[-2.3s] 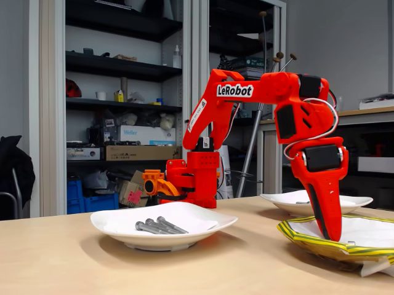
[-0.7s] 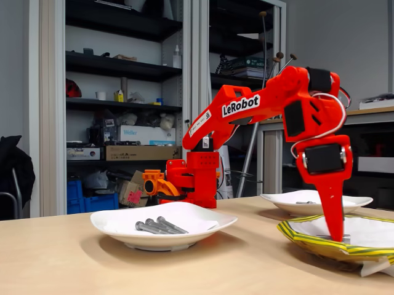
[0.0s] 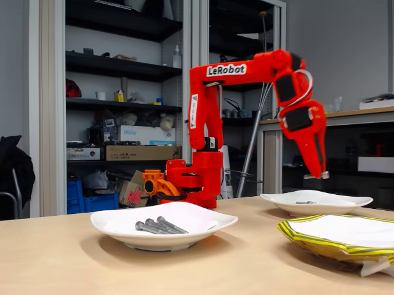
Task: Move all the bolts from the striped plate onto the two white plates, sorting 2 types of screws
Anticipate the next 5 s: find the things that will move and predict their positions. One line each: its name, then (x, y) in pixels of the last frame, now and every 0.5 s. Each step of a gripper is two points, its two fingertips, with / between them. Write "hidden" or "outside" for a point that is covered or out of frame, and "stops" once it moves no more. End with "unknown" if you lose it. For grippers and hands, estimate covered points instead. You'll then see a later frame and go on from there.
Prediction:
short silver bolt: (317, 176) (309, 199) (308, 203) (308, 203) hidden hidden hidden (308, 203) stops
short silver bolt: hidden hidden hidden hidden hidden hidden (339, 240) hidden hidden (346, 227) (331, 197)
gripper: (324, 178)/(324, 178) (314, 187)/(310, 189) (357, 192)/(352, 192) (358, 232)/(350, 232) (339, 248)/(331, 250) (332, 244)/(329, 245) (347, 240)/(340, 242) (366, 249)/(357, 251) (365, 249)/(364, 250) (345, 232)/(345, 232) (347, 195)/(347, 195)

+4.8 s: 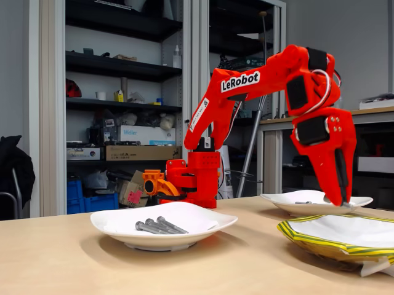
short silver bolt: (339, 202) (319, 190) (303, 192) (290, 203) stops
gripper: (344, 207)/(344, 207) (335, 184)/(335, 184) (314, 189)/(309, 191) (328, 174)/(328, 174) (287, 184)/(287, 184) (248, 214)/(248, 214) (243, 216)/(243, 217) stops

